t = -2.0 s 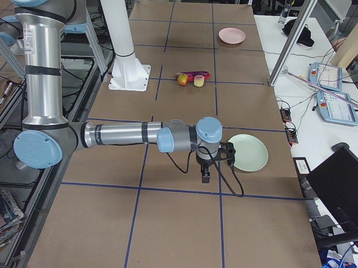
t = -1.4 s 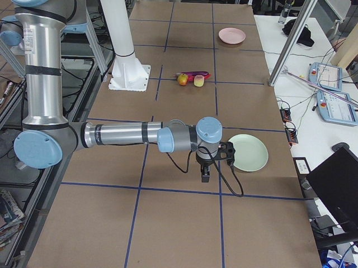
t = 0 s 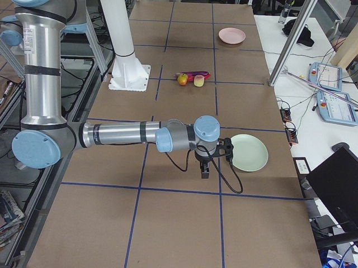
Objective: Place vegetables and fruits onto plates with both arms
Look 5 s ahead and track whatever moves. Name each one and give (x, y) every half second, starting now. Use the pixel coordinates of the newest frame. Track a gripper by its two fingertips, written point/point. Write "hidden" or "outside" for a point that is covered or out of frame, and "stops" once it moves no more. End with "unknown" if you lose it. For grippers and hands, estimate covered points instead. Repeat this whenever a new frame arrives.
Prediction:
red-yellow pomegranate: (182, 79) (182, 79) (182, 79) (182, 79) (182, 79) (182, 79) (182, 79) (183, 80) (185, 82) (200, 99) (221, 121)
robot's left gripper: outside outside outside outside outside outside outside outside outside/(199, 2) (202, 9)/(201, 11) (201, 26)/(201, 27)
robot's right gripper: (203, 154)/(205, 172) (199, 127)/(202, 143) (203, 87)/(203, 101) (192, 66)/(189, 77) (190, 67)/(187, 77) (187, 73)/(184, 82) (184, 76)/(181, 84) (184, 77)/(181, 83) (186, 78)/(183, 86) (208, 95)/(207, 102) (232, 124)/(235, 132)

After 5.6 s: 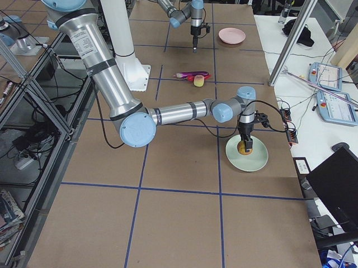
red-yellow pomegranate: (244, 147) (252, 148) (257, 149) stops
purple eggplant: (193, 74) (193, 74) (193, 74) (194, 73) (203, 63) (219, 44) (231, 31) (233, 32) (235, 33) stops
robot's left gripper: (194, 49)/(194, 53) (187, 63)/(186, 68) (182, 68)/(181, 74) (183, 74)/(182, 78) (191, 62)/(192, 64) (207, 39)/(207, 41) (222, 32)/(222, 35) (228, 31)/(228, 34) (230, 28)/(229, 35) stops
robot's right gripper: (243, 143)/(247, 151) (244, 137)/(249, 147) (242, 122)/(246, 133) (238, 114)/(242, 126) (234, 105)/(236, 117) (212, 85)/(211, 97) (198, 74)/(194, 85) (193, 71)/(190, 82) (197, 72)/(194, 82) (200, 74)/(196, 84) (201, 75)/(197, 84)

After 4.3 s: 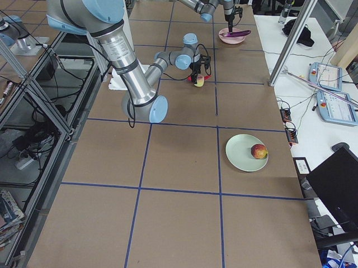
pale yellow-pink peach: (199, 80) (199, 80) (199, 80) (201, 81) (203, 82) (216, 98) (233, 119) (238, 131) (243, 142) (243, 146) (241, 146)
red chili pepper: (199, 78) (199, 78) (199, 78) (199, 78) (199, 78) (199, 78) (199, 78) (199, 78) (199, 78) (204, 74) (211, 70)
robot's left gripper: (231, 28)/(230, 35) (231, 28)/(231, 35) (231, 28)/(231, 35) (230, 30)/(230, 36) (222, 41)/(223, 46) (213, 51)/(215, 55) (202, 64)/(203, 69) (196, 69)/(197, 74) (190, 72)/(191, 79) (187, 75)/(188, 81) (193, 76)/(193, 77)
robot's right gripper: (199, 74)/(196, 83) (200, 75)/(197, 84) (201, 75)/(198, 84) (201, 78)/(199, 85) (205, 77)/(202, 85) (218, 90)/(216, 99) (237, 122)/(238, 132) (243, 139)/(245, 148) (245, 138)/(248, 147) stops

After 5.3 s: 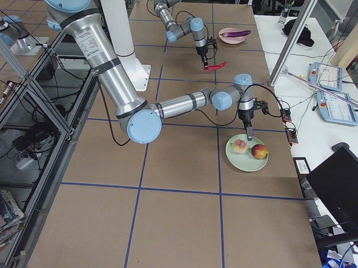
red chili pepper: (215, 67) (223, 54) (231, 42) (235, 36) stops
robot's left gripper: (205, 68)/(206, 70) (223, 45)/(223, 47) (229, 31)/(229, 33) (227, 28)/(226, 34) (220, 18)/(217, 24) (219, 1)/(215, 7) outside outside outside stops
robot's right gripper: (246, 130)/(250, 140) (248, 115)/(250, 128) (238, 113)/(239, 128) (235, 114)/(236, 129) (226, 122)/(225, 138) (223, 131)/(223, 149) (208, 147)/(210, 166) (191, 156)/(193, 175) (188, 155)/(188, 173) (188, 153)/(188, 171) (188, 148)/(189, 166)

